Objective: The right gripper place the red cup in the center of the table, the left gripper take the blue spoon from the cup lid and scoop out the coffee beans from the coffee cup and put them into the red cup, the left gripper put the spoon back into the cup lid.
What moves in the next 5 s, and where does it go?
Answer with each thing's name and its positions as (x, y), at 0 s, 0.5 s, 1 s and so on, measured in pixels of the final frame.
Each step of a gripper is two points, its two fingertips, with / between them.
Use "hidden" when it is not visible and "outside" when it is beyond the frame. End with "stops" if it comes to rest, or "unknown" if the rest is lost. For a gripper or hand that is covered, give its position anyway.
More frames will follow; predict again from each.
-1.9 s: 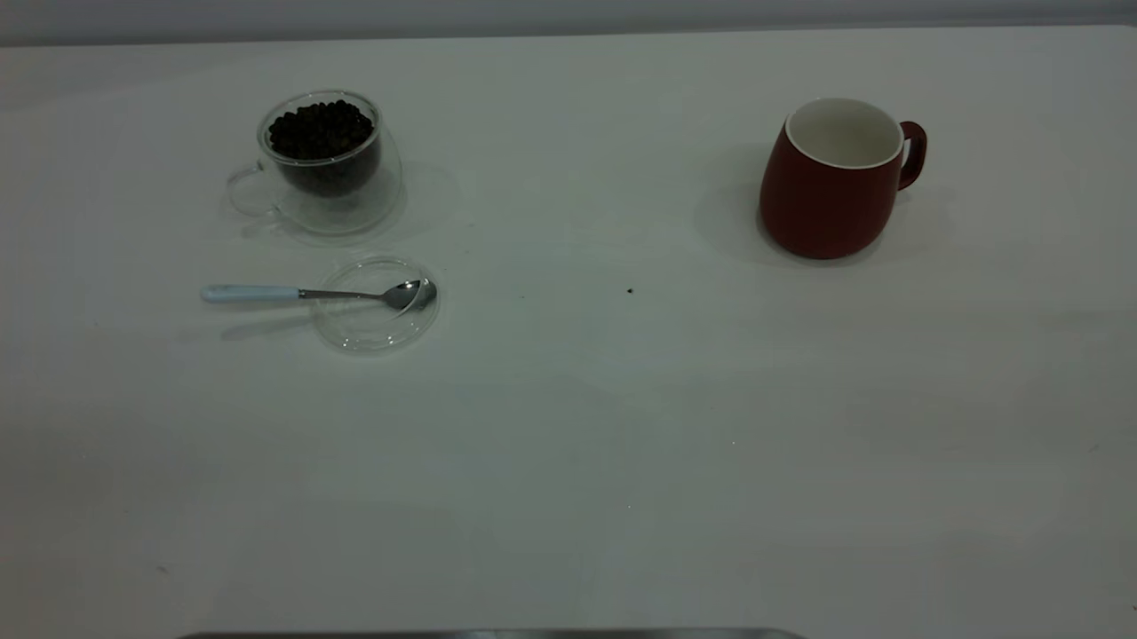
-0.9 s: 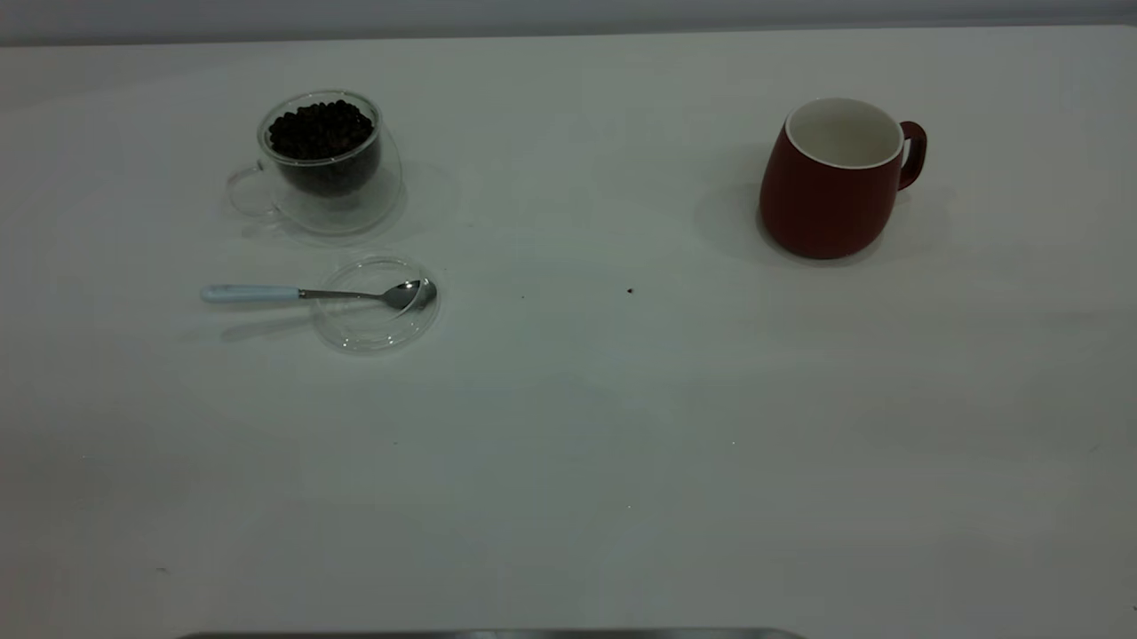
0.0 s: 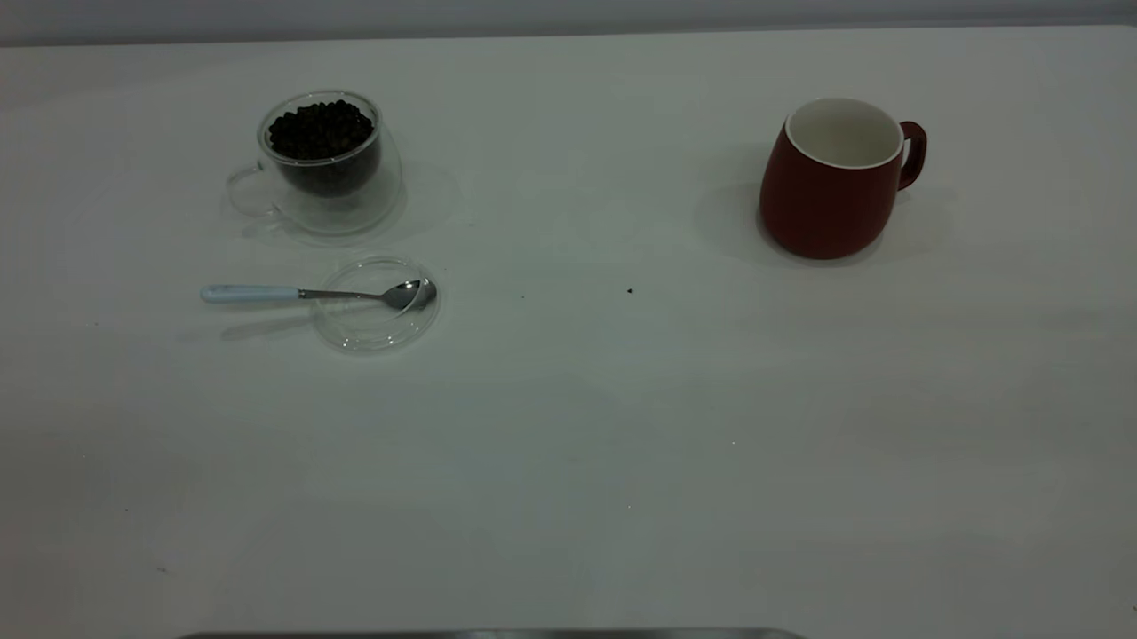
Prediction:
red cup: (835, 178) (835, 178) (835, 178) (835, 178) (835, 178) (835, 178) (788, 176) (690, 194) (649, 206) (618, 217) (615, 218)
robot's right gripper: outside outside outside outside/(1034, 11) (875, 80)/(923, 132) (857, 102)/(897, 162) (791, 138)/(836, 192) (674, 178)/(728, 224) (593, 215)/(652, 254) (618, 171)/(676, 212) outside

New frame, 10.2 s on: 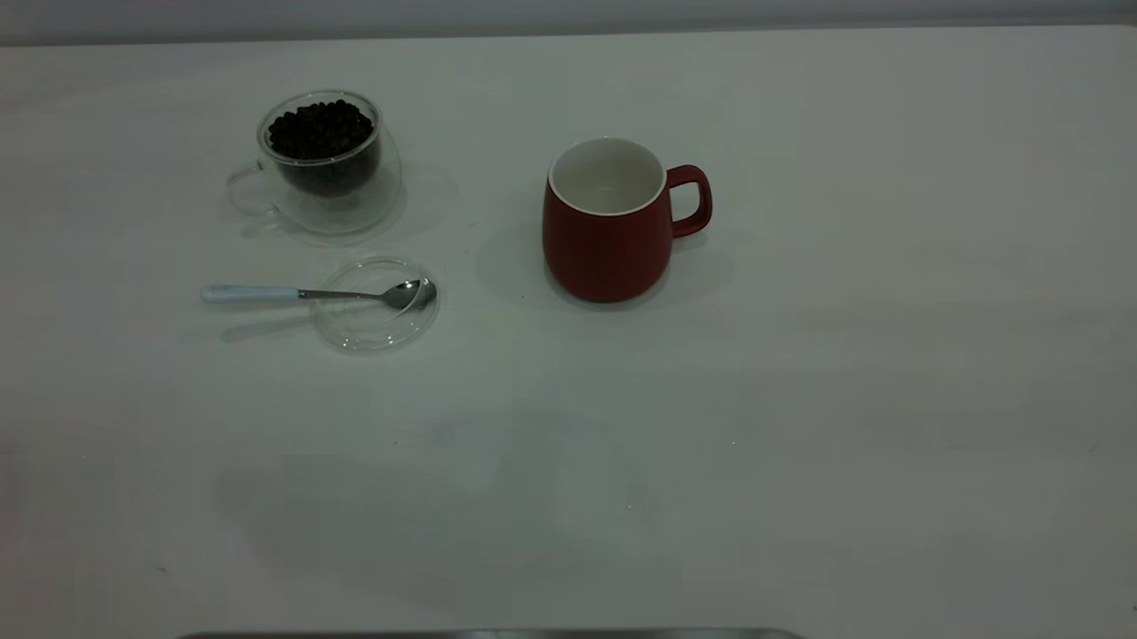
robot's left gripper: outside outside outside outside/(52, 124) (83, 254)/(128, 222) (156, 278)/(194, 239) (210, 302)/(248, 268) (243, 305)/(282, 274) (241, 306)/(281, 275) (238, 312)/(279, 281) (245, 307)/(271, 288)

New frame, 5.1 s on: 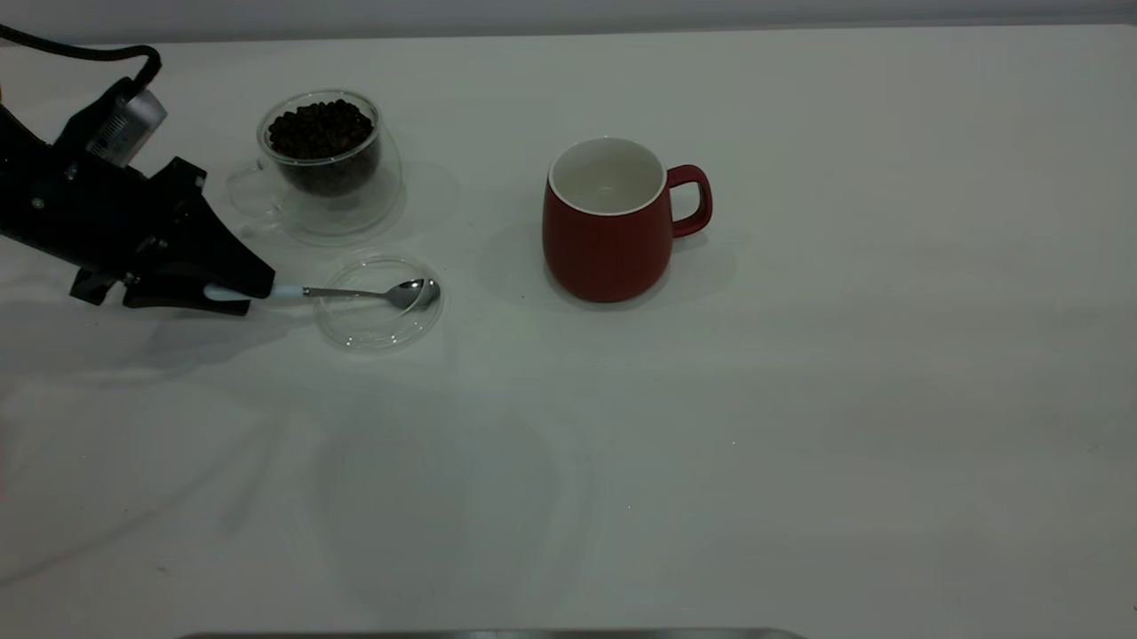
blue-handled spoon: (325, 293) (327, 291) (329, 289) (301, 268) (236, 195) (195, 31) (210, 99) (237, 131) (249, 156) (234, 145) (213, 124)
robot's left gripper: (247, 306)/(268, 289) (262, 300)/(274, 289) (267, 300)/(276, 290) (244, 307)/(251, 300) (162, 219)/(164, 208) (117, 24)/(119, 11) (144, 116)/(148, 105) (180, 144)/(185, 136) (184, 163)/(190, 154) (213, 154)/(217, 143) (149, 146)/(151, 133)

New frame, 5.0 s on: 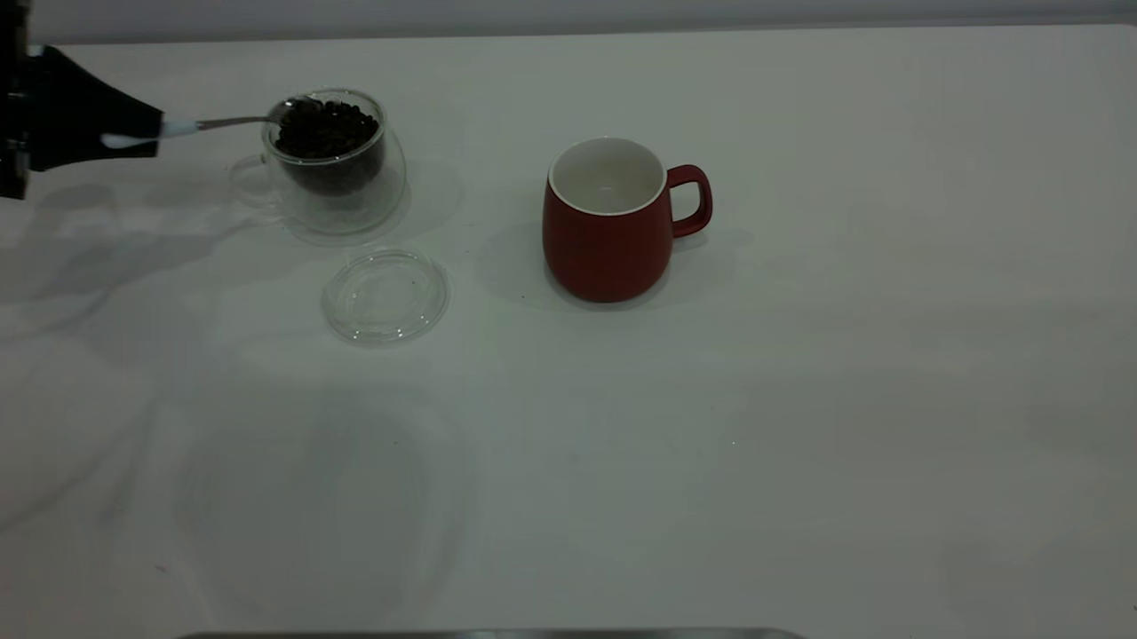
blue-handled spoon: (213, 124) (208, 116) (215, 113) (232, 115) (258, 117) (324, 114) (390, 111) (456, 108) (504, 121) (511, 147) (512, 148)
robot's left gripper: (149, 146)/(151, 133) (143, 143)/(145, 131) (148, 135)/(149, 122) (173, 137)/(175, 124) (199, 138)/(201, 124) (191, 90)/(193, 76) (304, 99)/(307, 86) (398, 117)/(403, 104) (449, 131)/(455, 118) (452, 160)/(457, 148) (452, 159)/(457, 150)

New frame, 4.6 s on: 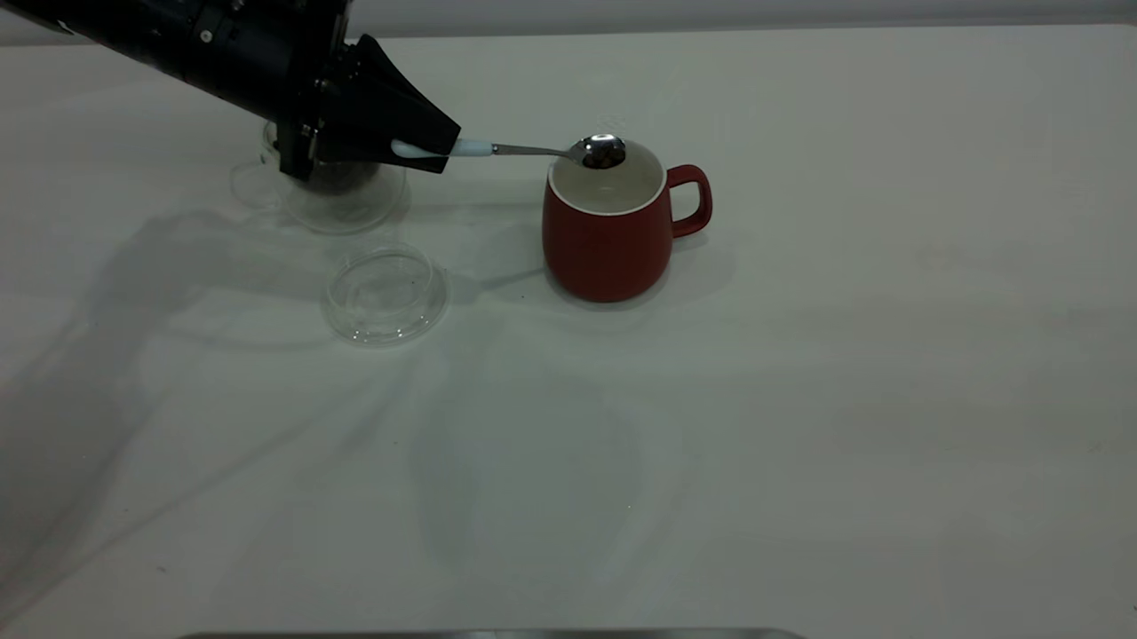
blue-handled spoon: (512, 151) (512, 147) (515, 144) (518, 127) hidden hidden hidden hidden (333, 294) (341, 282) (348, 272)
clear cup lid: (386, 295) (386, 295) (386, 295) (386, 295) (386, 295) (386, 295) (386, 295) (386, 295) (387, 294) (401, 284) (414, 275)
robot's left gripper: (452, 160)/(457, 149) (452, 159)/(456, 151) (452, 156)/(455, 154) (453, 149)/(456, 144) outside outside (203, 226)/(211, 214) (254, 311)/(262, 299) (288, 327)/(294, 315) (305, 294)/(311, 281) (299, 302)/(305, 290)

